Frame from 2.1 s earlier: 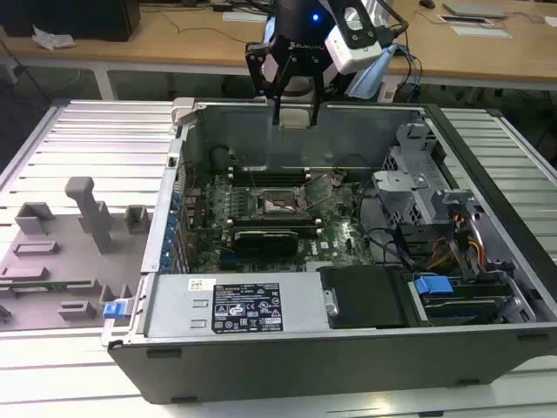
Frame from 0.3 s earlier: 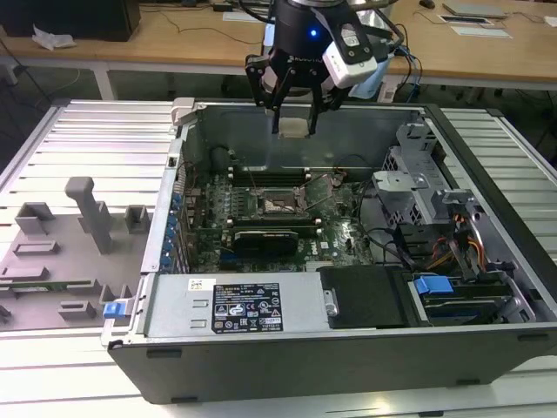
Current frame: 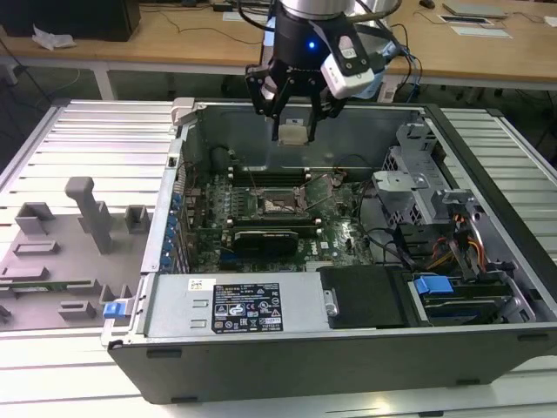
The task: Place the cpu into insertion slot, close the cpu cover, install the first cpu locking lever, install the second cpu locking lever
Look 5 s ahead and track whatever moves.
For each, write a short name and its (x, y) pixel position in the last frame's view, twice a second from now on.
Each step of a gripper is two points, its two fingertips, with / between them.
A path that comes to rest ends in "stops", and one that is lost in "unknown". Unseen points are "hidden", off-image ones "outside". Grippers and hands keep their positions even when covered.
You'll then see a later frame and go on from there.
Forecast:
silver square CPU: (292, 135) (292, 139) (292, 142) (293, 144) (293, 145) stops
gripper: (307, 138)/(277, 136) (307, 143)/(277, 142) (306, 147)/(277, 146) (307, 148)/(278, 146) (308, 149)/(279, 145) (309, 150)/(280, 144) (310, 151)/(282, 144) (310, 152)/(283, 143) (311, 154)/(285, 143) stops

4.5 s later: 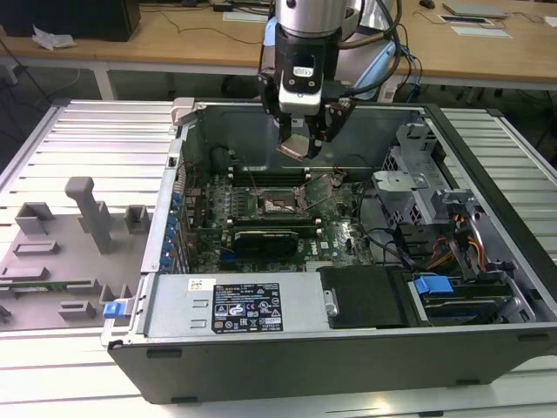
silver square CPU: (296, 147) (296, 148) (297, 149) (297, 149) (298, 150) (299, 151) (299, 152) (300, 153) (297, 157) (292, 162) (285, 168)
gripper: (311, 156)/(287, 143) (311, 157)/(289, 143) (311, 159)/(291, 143) (310, 160)/(294, 143) (309, 161)/(295, 144) (309, 162)/(297, 144) (308, 164)/(299, 145) (306, 165)/(300, 146) (302, 171)/(298, 152) (294, 175)/(291, 156) (284, 180)/(282, 161)

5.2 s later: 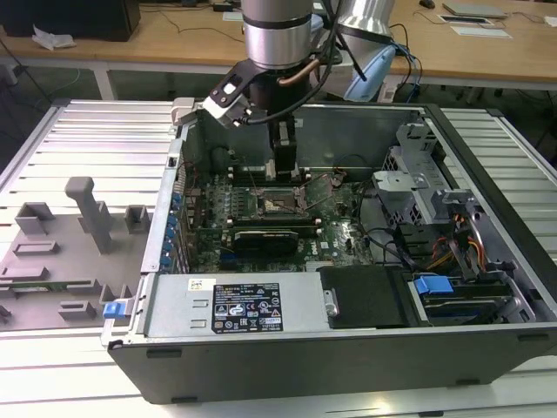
silver square CPU: (282, 170) (279, 177) (280, 184) (284, 190) (283, 191) (282, 192) (282, 193) (281, 194) stops
gripper: (282, 183)/(280, 164) (280, 189)/(278, 170) (282, 196)/(279, 177) (285, 201)/(283, 182) (285, 199)/(283, 181) (284, 201)/(283, 182) (283, 202)/(282, 183) (283, 205)/(282, 187) (282, 207)/(281, 189) (280, 208)/(279, 190) (279, 210)/(278, 192)

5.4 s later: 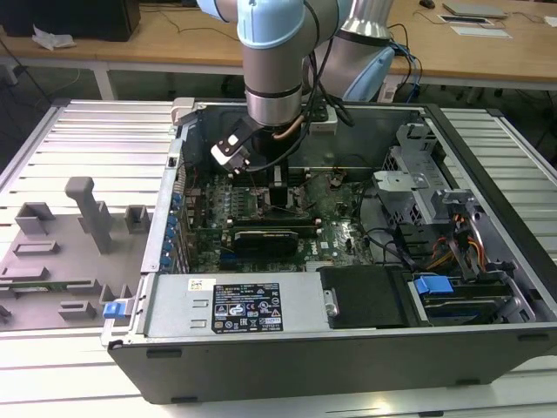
gripper: (280, 210)/(279, 192) (280, 211)/(278, 193) (280, 211)/(278, 194) (280, 212)/(278, 192) (280, 210)/(278, 189) (280, 209)/(278, 188) (280, 205)/(279, 194) (280, 199)/(280, 199) (280, 197)/(280, 197) (280, 191)/(280, 190) (281, 181)/(281, 181)

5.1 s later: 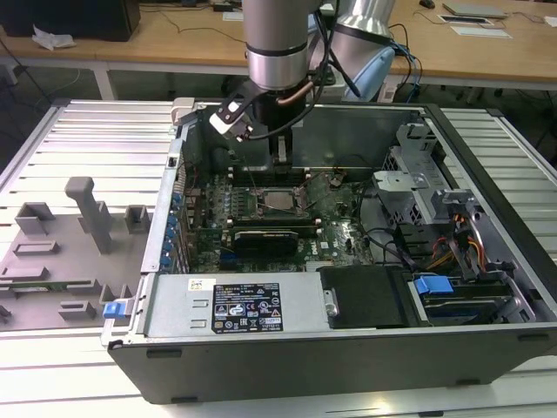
gripper: (282, 179)/(282, 179) (281, 178)/(281, 178) (277, 177)/(277, 177) (282, 177)/(282, 177) (283, 176)/(283, 176) (284, 175)/(283, 175) (284, 175)/(284, 175) (284, 175)/(284, 175) (285, 175)/(285, 175) (291, 175)/(291, 175) (294, 175)/(294, 175)

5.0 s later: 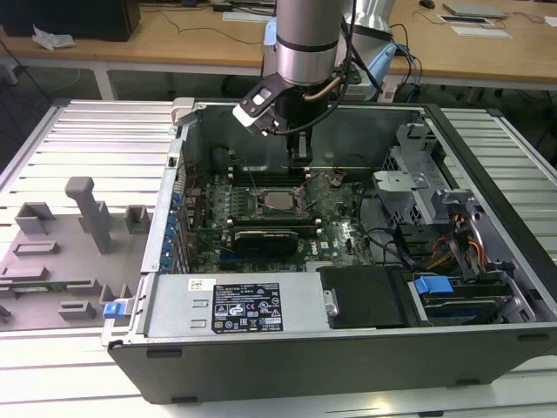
gripper: (294, 175)/(294, 175) (298, 175)/(298, 175) (304, 175)/(304, 175) (309, 175)/(309, 175) (318, 175)/(318, 175) (332, 175)/(332, 175) (340, 175)/(339, 175) (339, 179)/(339, 178) (338, 184)/(338, 184) (332, 185)/(332, 184) (325, 184)/(325, 184)

